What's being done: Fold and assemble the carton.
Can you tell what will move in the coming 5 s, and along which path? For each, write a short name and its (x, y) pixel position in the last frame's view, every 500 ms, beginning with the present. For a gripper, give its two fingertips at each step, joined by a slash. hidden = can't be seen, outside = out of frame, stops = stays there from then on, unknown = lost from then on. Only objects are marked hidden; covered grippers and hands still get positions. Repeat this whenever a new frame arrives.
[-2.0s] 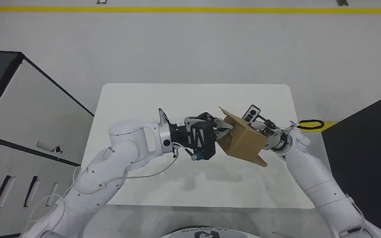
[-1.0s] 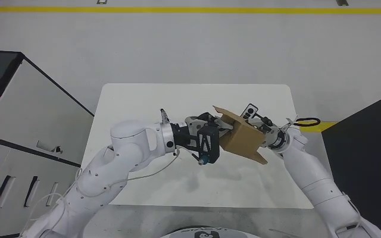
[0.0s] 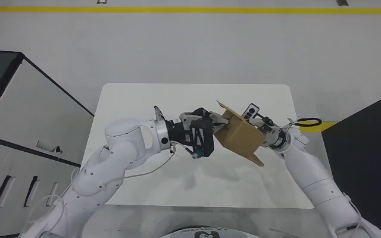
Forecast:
brown cardboard carton: (239, 133) (240, 133) (245, 131) (250, 121) (247, 124) (243, 130) (246, 130) (243, 129) stops
robot's left gripper: (229, 119)/(229, 119) (229, 119)/(229, 119) (227, 114)/(227, 114) (211, 99)/(211, 100) (209, 97)/(209, 97) (224, 114)/(224, 114) (225, 119)/(225, 119) (229, 125)/(229, 125) (228, 124)/(227, 124) (232, 129)/(232, 129) (237, 130)/(237, 130)
robot's right gripper: (245, 125)/(245, 126) (246, 126)/(246, 126) (251, 123)/(251, 124) (265, 115)/(265, 115) (253, 124)/(253, 124) (246, 130)/(246, 130) (253, 125)/(252, 125) (250, 127)/(249, 127) stops

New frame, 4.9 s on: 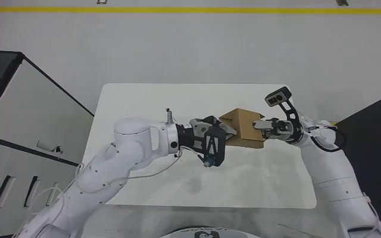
brown cardboard carton: (242, 129) (241, 128) (244, 126) (247, 126) (245, 126) (241, 126) (240, 126) (240, 126) (237, 126) (232, 130) (226, 131)
robot's left gripper: (236, 130)/(236, 130) (238, 128)/(238, 129) (226, 119)/(226, 120) (214, 110)/(214, 110) (206, 108)/(206, 108) (194, 106)/(194, 106) (176, 105)/(177, 106) (135, 105)/(136, 105) (134, 105)/(135, 105) (124, 91)/(141, 122) (117, 87)/(141, 130)
robot's right gripper: (250, 127)/(249, 127) (250, 127)/(249, 127) (253, 127)/(252, 127) (260, 124)/(260, 124) (259, 125)/(258, 125) (253, 125)/(253, 125) (251, 125)/(251, 125) (251, 125)/(251, 125) (247, 126)/(247, 126) (229, 135)/(229, 135) (221, 139)/(221, 138)

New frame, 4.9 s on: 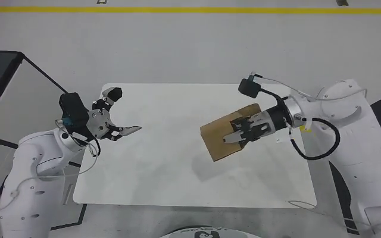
brown cardboard carton: (227, 133) (222, 120) (226, 114) (222, 114) (218, 116) (214, 121) (210, 125) (209, 126) (210, 128) (212, 129) (212, 132)
robot's right gripper: (224, 140)/(224, 139) (218, 128)/(218, 127) (219, 126)/(219, 126) (221, 124)/(221, 124) (216, 127)/(216, 127) (211, 134)/(211, 133) (209, 136)/(209, 136) (207, 136)/(207, 135) (208, 136)/(208, 136) (209, 139)/(209, 138) (209, 142)/(210, 141)

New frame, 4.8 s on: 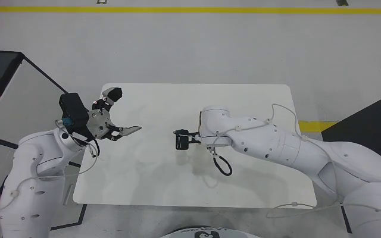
brown cardboard carton: (212, 130) (212, 134) (208, 137) stops
robot's left gripper: (118, 87)/(141, 129) (117, 87)/(141, 130) (118, 87)/(141, 129) (117, 87)/(141, 130) (117, 87)/(141, 130) (117, 87)/(141, 130) (117, 87)/(141, 130) (117, 87)/(141, 130) (117, 87)/(141, 130) (124, 92)/(145, 134) (147, 99)/(160, 137)
robot's right gripper: (209, 139)/(209, 138) (212, 144)/(212, 144) (210, 147)/(210, 146) (209, 149)/(209, 147) (207, 158)/(208, 132) (204, 154)/(208, 118) (205, 150)/(212, 117) (203, 144)/(211, 119) (213, 133)/(219, 125) (215, 130)/(220, 123) (231, 124)/(235, 125)

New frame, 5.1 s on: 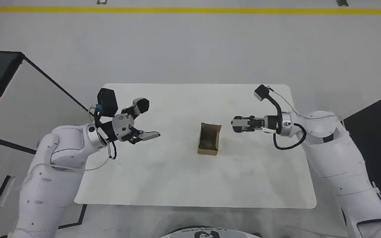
robot's left gripper: (147, 100)/(160, 136) (156, 115)/(164, 133) (174, 129)/(178, 131) (191, 136)/(192, 136) (194, 136)/(195, 136) (194, 135)/(194, 135) (194, 137)/(194, 137) (194, 139)/(194, 139) (197, 138)/(197, 138) (201, 139)/(201, 139) (202, 139)/(202, 139)
robot's right gripper: (231, 124)/(235, 125) (231, 124)/(235, 125) (231, 124)/(235, 125) (230, 125)/(234, 127) (227, 129)/(231, 132) (224, 137)/(224, 137) (223, 134)/(223, 134) (216, 131)/(217, 131) (217, 132)/(217, 132) (215, 133)/(215, 133) (211, 135)/(211, 135)

